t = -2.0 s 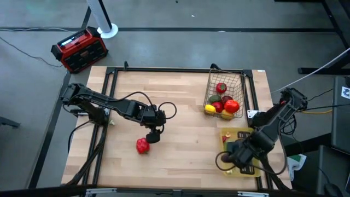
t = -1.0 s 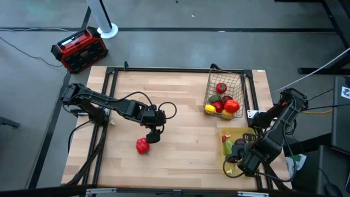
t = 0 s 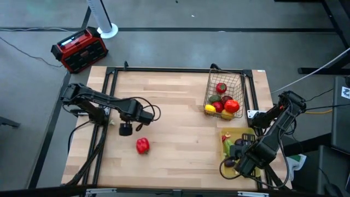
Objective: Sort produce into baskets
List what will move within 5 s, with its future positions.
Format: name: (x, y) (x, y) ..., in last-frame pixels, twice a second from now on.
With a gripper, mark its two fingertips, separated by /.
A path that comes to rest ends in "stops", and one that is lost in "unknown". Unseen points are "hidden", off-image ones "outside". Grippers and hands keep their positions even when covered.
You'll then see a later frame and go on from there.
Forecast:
small pale green vegetable: (112, 123) (112, 123) hidden hidden hidden hidden hidden hidden hidden hidden (192, 131)
robot's left gripper: (126, 114)/(125, 124) (115, 116)/(113, 125) (112, 116)/(110, 125) (113, 116)/(112, 125) (110, 115)/(110, 124) (112, 121)/(112, 125) (113, 123)/(113, 124) (134, 120)/(134, 121) (177, 117)/(178, 118) (191, 123)/(191, 125) (193, 127)/(193, 129)
robot's right gripper: (243, 163)/(244, 151) (240, 161)/(240, 149) (239, 160)/(240, 148) (239, 161)/(239, 149) (237, 165)/(237, 153) (237, 165)/(237, 152) (235, 163)/(234, 150) (226, 154)/(225, 142) (214, 142)/(217, 131) (198, 133)/(201, 121) (191, 137)/(191, 126)

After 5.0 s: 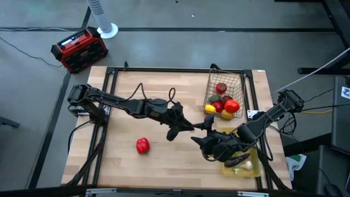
robot's left gripper: (193, 127)/(193, 129) (194, 129)/(193, 130) (193, 130)/(193, 131) (193, 129)/(193, 132) (192, 128)/(192, 134) (188, 130)/(188, 136) (188, 130)/(187, 136) (188, 129)/(187, 136) (188, 128)/(188, 135) (188, 133)/(186, 140) (187, 138)/(184, 145)
robot's right gripper: (191, 137)/(191, 126) (191, 137)/(191, 126) (191, 137)/(191, 126) (191, 135)/(190, 128) (193, 137)/(193, 130) (216, 144)/(215, 137) (226, 144)/(226, 137) (227, 143)/(226, 137) (227, 144)/(226, 136) (227, 147)/(226, 133) (227, 147)/(226, 132)

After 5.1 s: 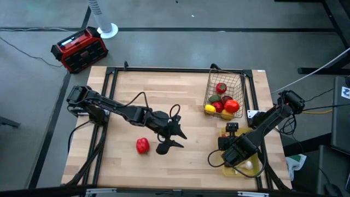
robot's left gripper: (186, 139)/(184, 147) (186, 141)/(183, 148) (185, 140)/(182, 148) (185, 140)/(182, 148) (183, 140)/(180, 148) (183, 140)/(180, 148) (183, 140)/(180, 148) (183, 140)/(180, 148) (175, 145)/(172, 152) (156, 151)/(147, 162) (149, 146)/(137, 155)
robot's right gripper: (227, 147)/(226, 132) (224, 150)/(223, 135) (215, 159)/(214, 143) (215, 139)/(212, 123) (220, 129)/(217, 115) stops

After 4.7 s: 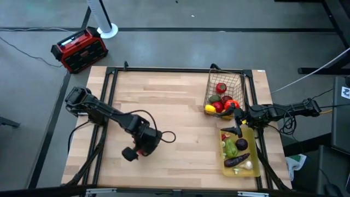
red bell pepper: (143, 146) hidden hidden (143, 147) (143, 147) hidden hidden hidden (231, 147) stops
robot's left gripper: (149, 150)/(138, 160) (148, 144)/(135, 152) (150, 144)/(139, 153) (152, 141)/(143, 152) (153, 142)/(144, 154) (152, 142)/(146, 152) (170, 145)/(167, 156) (203, 132)/(201, 145) (231, 138)/(229, 152) (236, 145)/(234, 159) (235, 144)/(234, 157)

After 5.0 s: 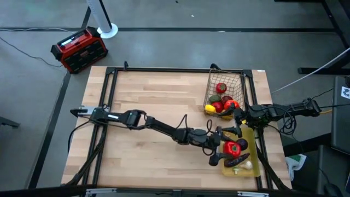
round dark purple vegetable: (241, 144) (243, 140) (244, 136) stops
robot's left gripper: (235, 144)/(234, 157) (235, 141)/(234, 157) (239, 134)/(237, 152) (228, 110)/(226, 128) (199, 96)/(198, 112) (161, 99)/(160, 114) (147, 105)/(146, 119) (141, 103)/(141, 117) stops

